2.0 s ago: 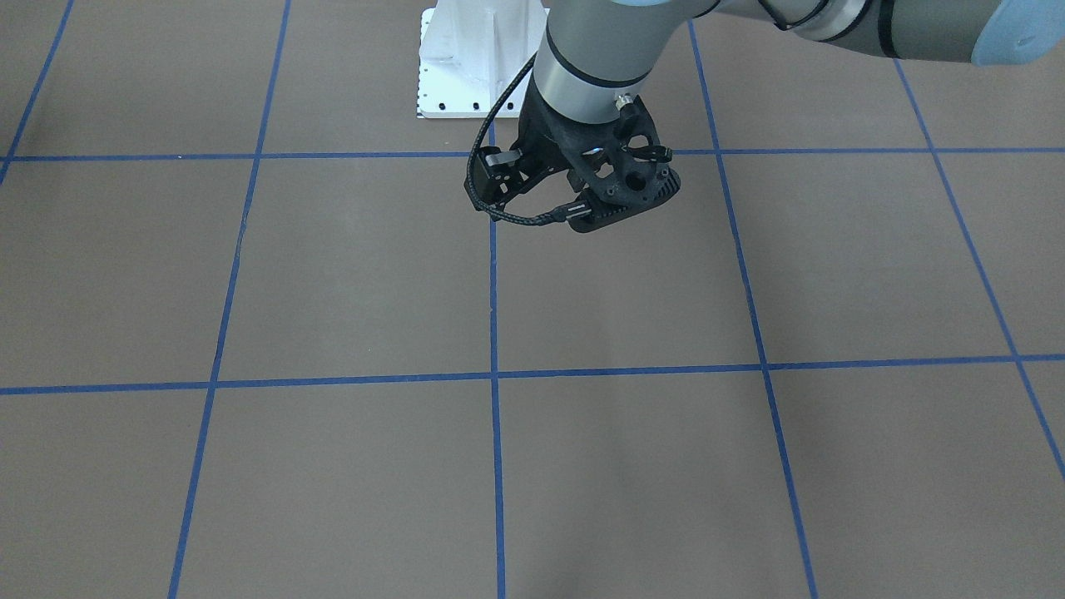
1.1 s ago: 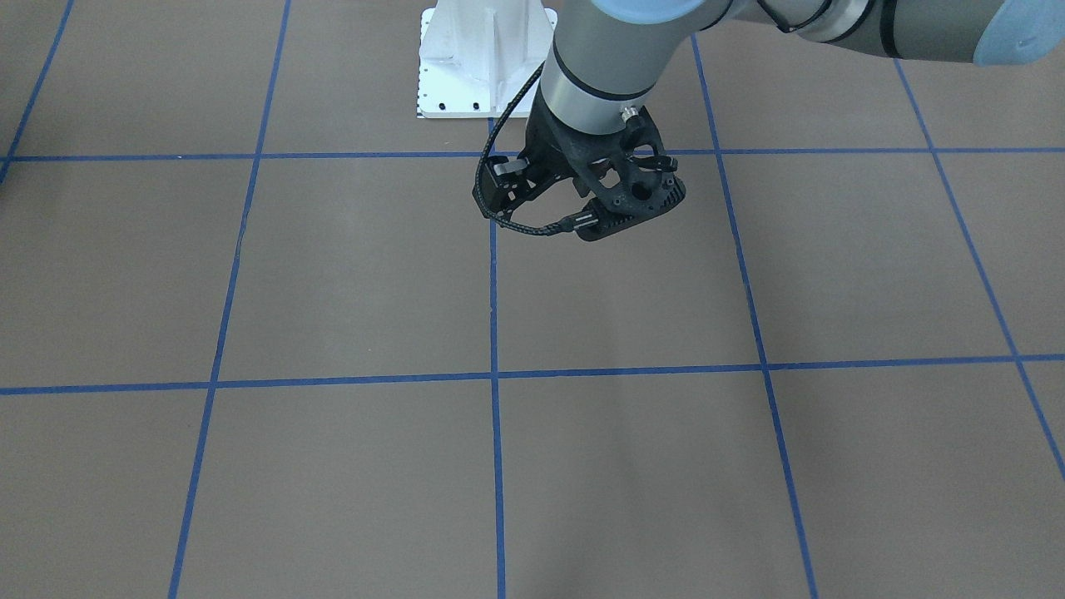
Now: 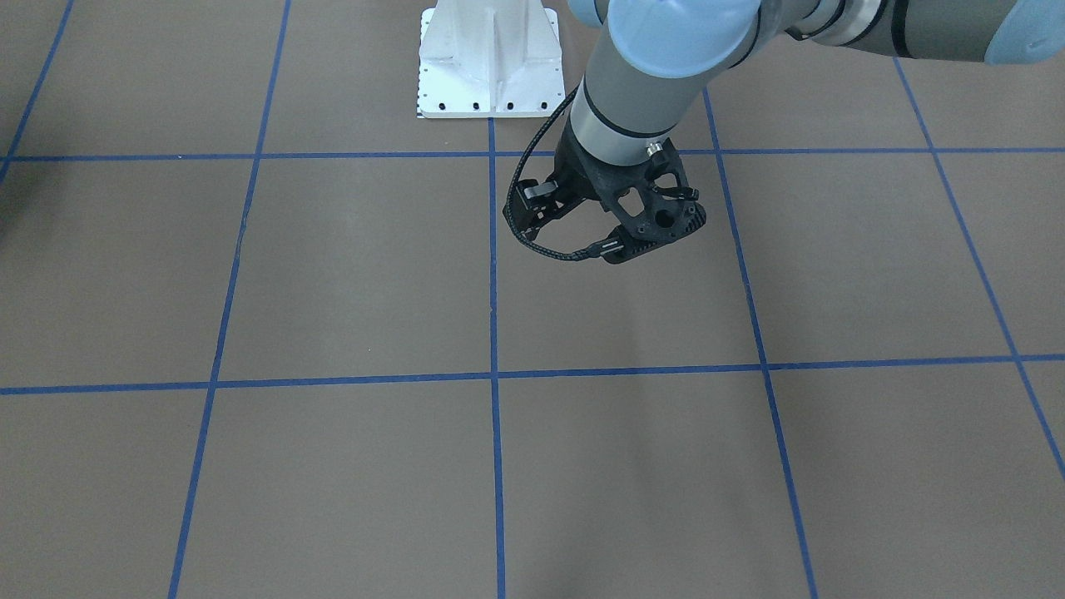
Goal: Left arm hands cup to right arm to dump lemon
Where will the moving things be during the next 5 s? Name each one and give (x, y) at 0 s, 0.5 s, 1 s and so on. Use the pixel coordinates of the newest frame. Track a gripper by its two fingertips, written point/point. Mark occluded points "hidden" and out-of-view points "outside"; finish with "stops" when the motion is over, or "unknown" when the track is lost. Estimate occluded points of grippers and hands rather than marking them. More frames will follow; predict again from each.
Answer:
white mug: hidden hidden hidden hidden hidden hidden hidden (349, 245) (360, 239) (377, 230) (390, 223)
robot's left gripper: (600, 205)/(530, 231) (603, 202)/(533, 229) (606, 202)/(537, 229) (612, 198)/(541, 224) (628, 198)/(555, 225) (632, 199)/(559, 226) (623, 195)/(547, 220) (595, 183)/(515, 204) (556, 183)/(474, 201) (512, 200)/(430, 214) (481, 198)/(404, 209)
robot's right gripper: outside outside outside outside outside (28, 409)/outside (236, 323)/(169, 354) (365, 265)/(302, 290) (402, 232)/(339, 255) (417, 221)/(355, 245) (424, 218)/(362, 243)

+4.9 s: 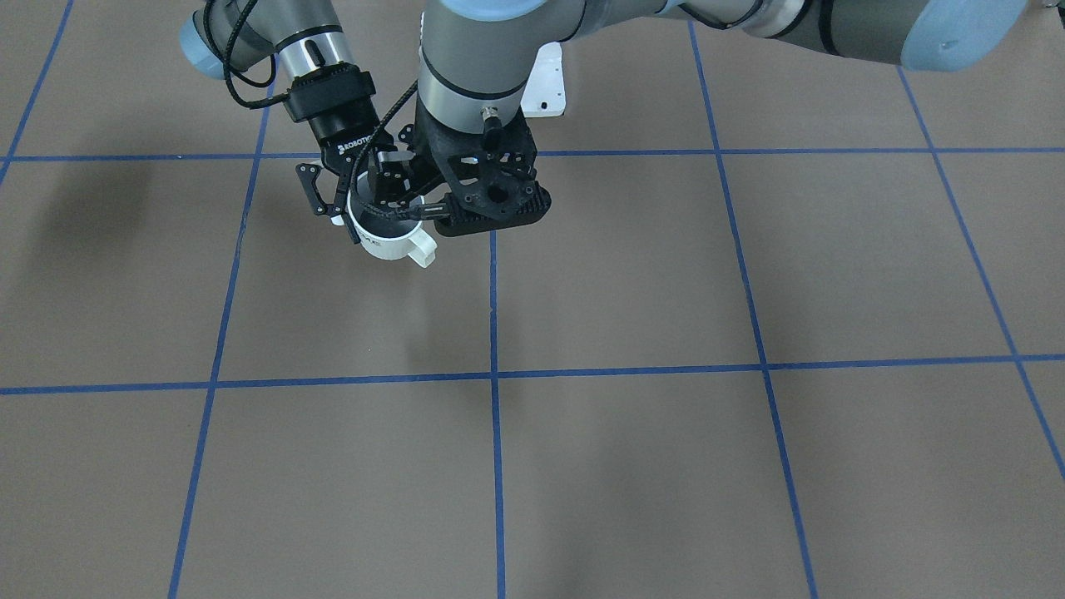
robot's left gripper: (484, 199)/(406, 210) (469, 202)/(397, 210) (460, 201)/(396, 208) (455, 205)/(403, 212) (449, 207)/(407, 212) (442, 205)/(410, 209) (439, 205)/(412, 209) (439, 205)/(413, 208) stops

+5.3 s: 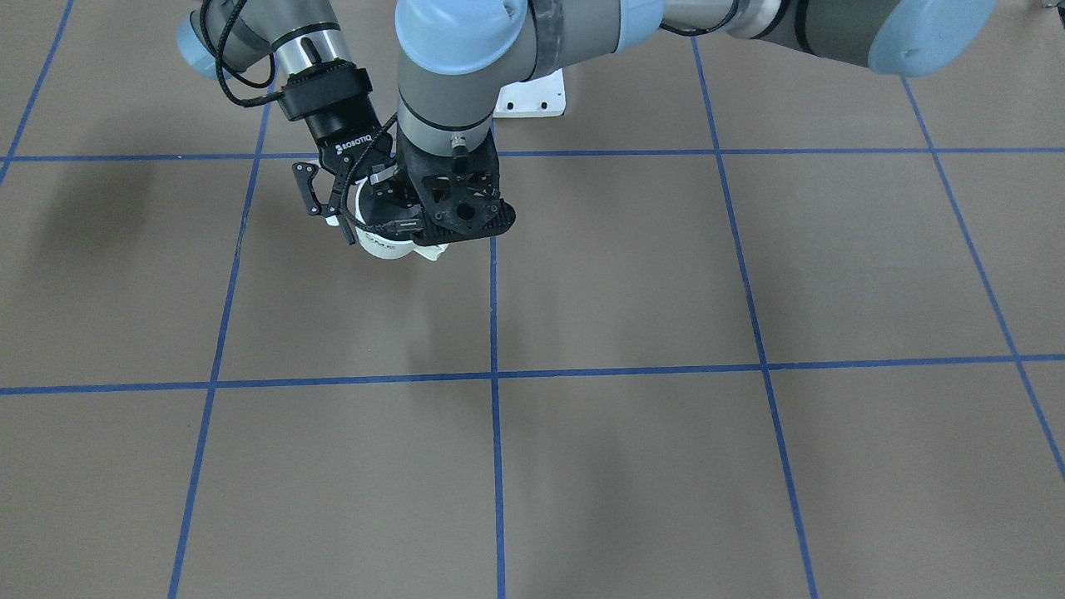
white mug: (393, 220) (394, 221) (406, 232) (419, 244) (447, 256) (534, 272) (626, 280) (728, 272) (829, 263) (877, 269) (879, 274)
robot's left gripper: (433, 209)/(428, 210) (435, 211)/(430, 212) (441, 219)/(436, 220) (451, 227)/(446, 227) (475, 244)/(470, 245) (526, 265)/(521, 266) (683, 277)/(679, 278) (817, 255)/(813, 256) (891, 239)/(887, 239) (907, 268)/(904, 268) (907, 265)/(904, 265)
robot's right gripper: (424, 218)/(355, 244) (422, 218)/(354, 245) (421, 219)/(353, 245) (422, 218)/(353, 245) (412, 228)/(342, 254) (337, 281)/(258, 307) (197, 327)/(109, 356) (82, 314)/outside (27, 290)/outside stops

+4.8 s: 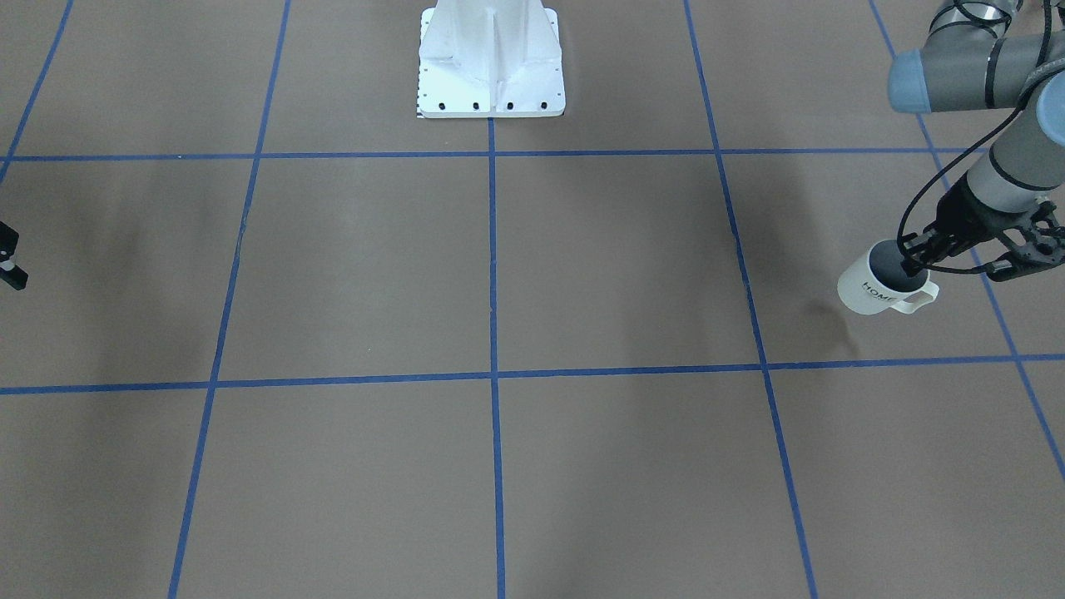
white mug: (882, 278) (876, 271) (870, 264) stops
robot's left gripper: (910, 270)/(906, 271) (908, 261)/(904, 261) (901, 254)/(897, 255) (899, 248)/(876, 253) (918, 226)/(866, 235) (1014, 223)/(952, 225) outside/(1043, 218) outside outside outside outside
robot's right gripper: (21, 285)/outside (25, 286)/outside (28, 286)/outside (26, 286)/outside (20, 285)/outside outside outside outside outside outside outside

